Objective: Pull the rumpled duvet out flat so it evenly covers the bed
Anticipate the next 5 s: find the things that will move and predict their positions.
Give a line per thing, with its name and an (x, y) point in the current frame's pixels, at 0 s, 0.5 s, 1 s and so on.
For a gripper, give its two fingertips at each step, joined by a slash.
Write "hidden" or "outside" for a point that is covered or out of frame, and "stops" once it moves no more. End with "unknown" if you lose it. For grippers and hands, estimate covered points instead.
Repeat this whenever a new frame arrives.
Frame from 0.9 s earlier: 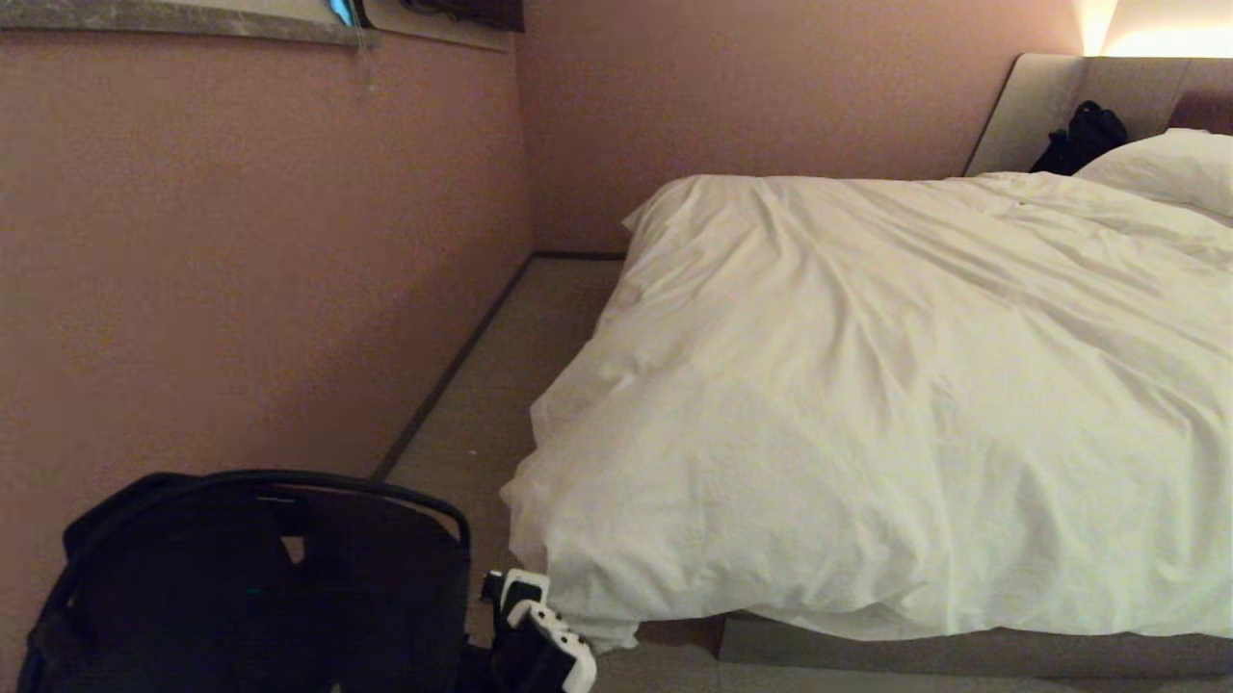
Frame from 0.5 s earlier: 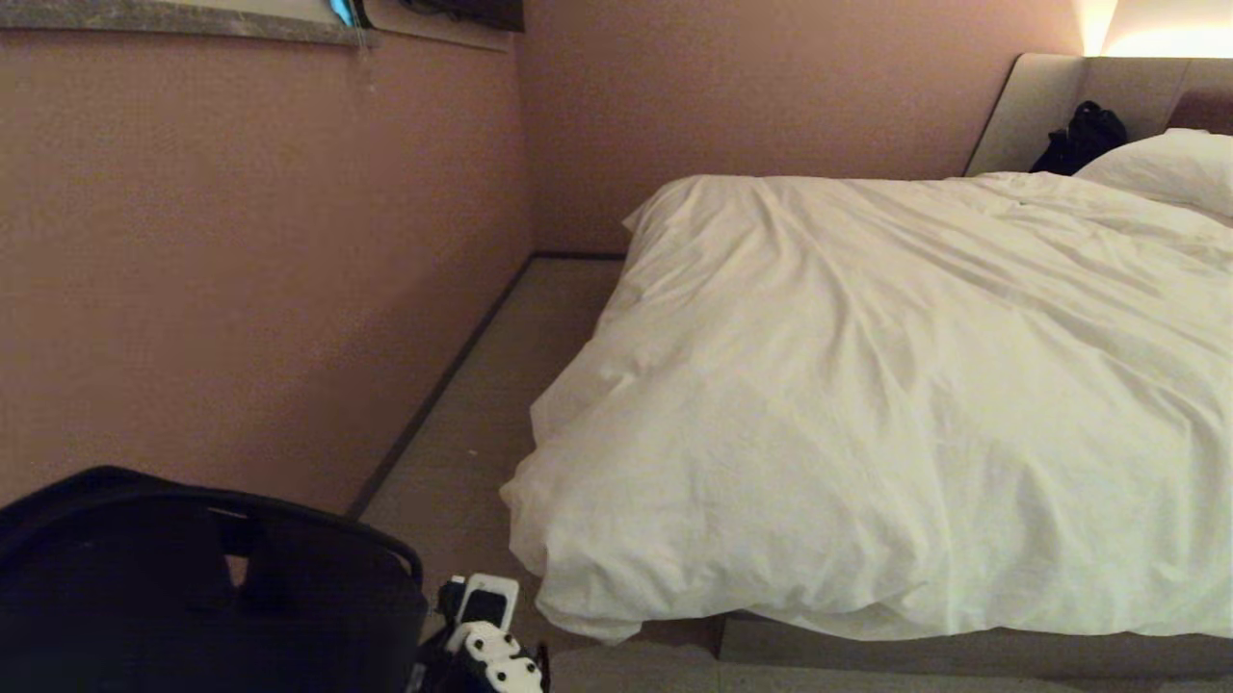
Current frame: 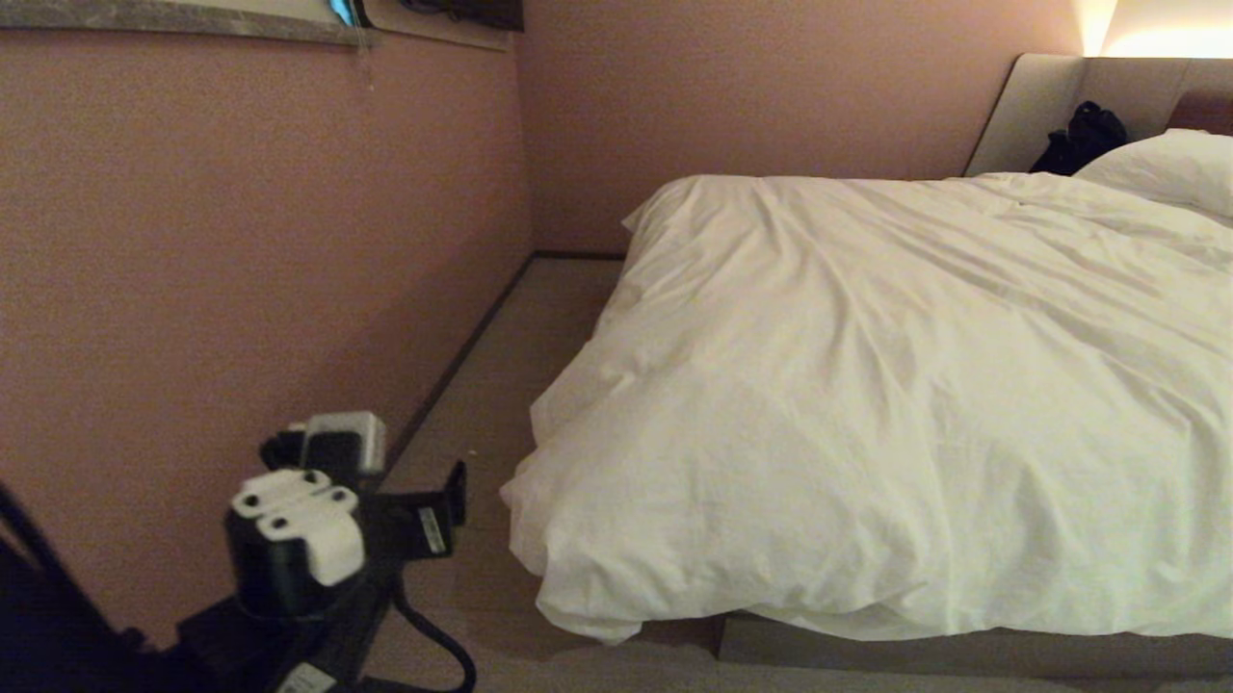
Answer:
robot's left gripper: (367, 469)/(468, 463) (179, 351)/(183, 350) outside outside outside outside outside outside outside outside outside

